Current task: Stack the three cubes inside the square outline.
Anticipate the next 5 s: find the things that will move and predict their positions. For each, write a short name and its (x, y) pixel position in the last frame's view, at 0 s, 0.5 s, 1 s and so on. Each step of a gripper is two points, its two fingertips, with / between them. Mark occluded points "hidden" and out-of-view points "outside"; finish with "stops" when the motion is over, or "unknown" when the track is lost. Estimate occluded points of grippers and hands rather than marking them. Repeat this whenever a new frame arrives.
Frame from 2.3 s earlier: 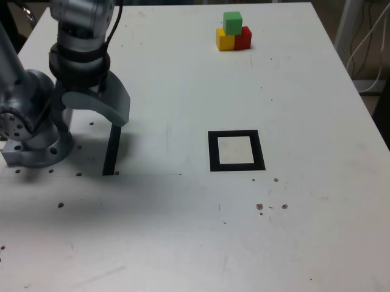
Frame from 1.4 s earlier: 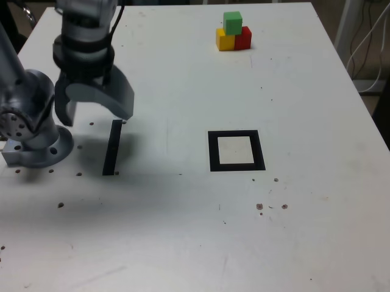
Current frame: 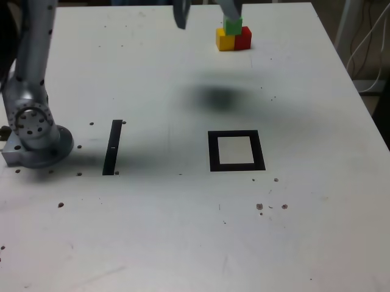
green cube: (233, 23) (233, 23) (233, 23) (233, 23) (233, 23) (229, 25) (224, 26) (220, 27) (193, 40) (174, 46) (174, 46)
red cube: (242, 38) (242, 38) (242, 38) (242, 38) (242, 38) (242, 38) (242, 38) (242, 38) (243, 38) (249, 37) (250, 37)
gripper: (234, 34)/(187, 22) (247, 13)/(203, 6) (270, 6)/outside (276, 20)/(241, 2) (287, 18)/outside (290, 26)/(261, 4) (272, 39)/(245, 16) (258, 45)/(236, 21) (255, 49)/(237, 28) (261, 48)/(243, 28) (263, 41)/(242, 16)

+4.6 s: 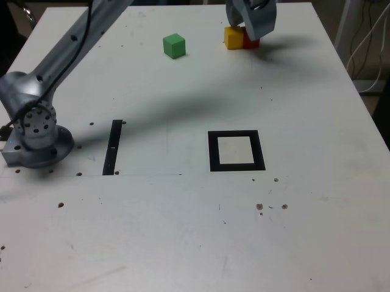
yellow cube: (233, 38) (231, 37) (231, 37) (227, 39) stops
red cube: (250, 37) (250, 37) (250, 37) (251, 38) (255, 39) (253, 38) (247, 40) (239, 43) (230, 47) (236, 102) (234, 130)
gripper: (264, 48)/(245, 26) (264, 36)/(242, 12) (270, 45)/(249, 20) (262, 54)/(244, 32) (261, 51)/(250, 40) (256, 44)/(251, 40) (252, 34)/(248, 30) (254, 25)/(248, 22) (232, 54)/(224, 51) (238, 115)/(229, 114) (231, 139)/(222, 139)

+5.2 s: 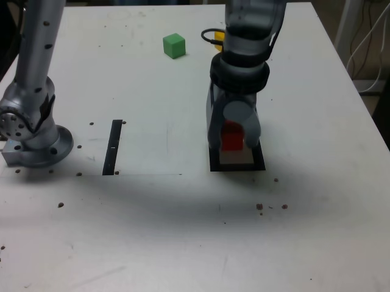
gripper: (232, 143)/(223, 142) (239, 146)/(220, 144) (255, 150)/(217, 144) (258, 135)/(207, 127) (238, 73)/(191, 67) (228, 29)/(187, 25) (241, 37)/(204, 32) (240, 46)/(206, 41) (246, 51)/(213, 46) (234, 51)/(214, 48) (228, 51)/(215, 49)

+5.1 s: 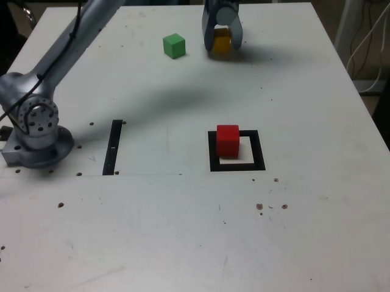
yellow cube: (222, 40) (222, 35) (226, 53) (218, 79) (220, 99) (225, 119) (227, 125) (229, 125) stops
gripper: (228, 50)/(215, 48) (228, 42)/(217, 40) (235, 61)/(222, 58) (225, 92)/(208, 89) (232, 120)/(216, 119) (232, 132)/(215, 129) (239, 141)/(216, 136) (260, 142)/(216, 133) (259, 130)/(205, 119) (232, 80)/(183, 72) (200, 35)/(159, 33)

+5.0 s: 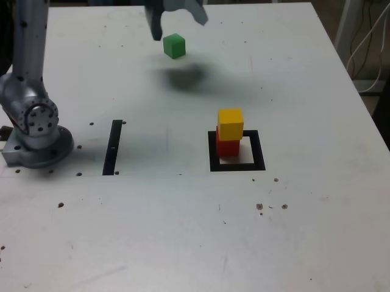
green cube: (174, 46) (174, 46) (174, 46) (177, 46) (182, 47) (208, 46) (214, 66) (218, 84) (223, 99) (228, 107) (230, 106)
gripper: (200, 35)/(159, 33) (190, 46)/(154, 43) (187, 54)/(163, 52) (179, 55)/(169, 54) (178, 53)/(173, 53) (207, 53)/(202, 53) (212, 73)/(206, 72) (217, 94)/(210, 93) (222, 111)/(210, 109) (252, 122)/(216, 114) (268, 109)/(210, 99)

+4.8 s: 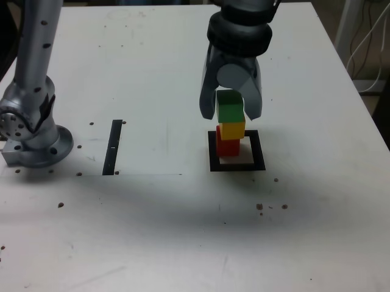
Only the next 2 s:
gripper: (268, 121)/(213, 109) (249, 94)/(188, 85) (188, 98)/(129, 93) (139, 136)/(84, 127) (132, 142)/(78, 133)

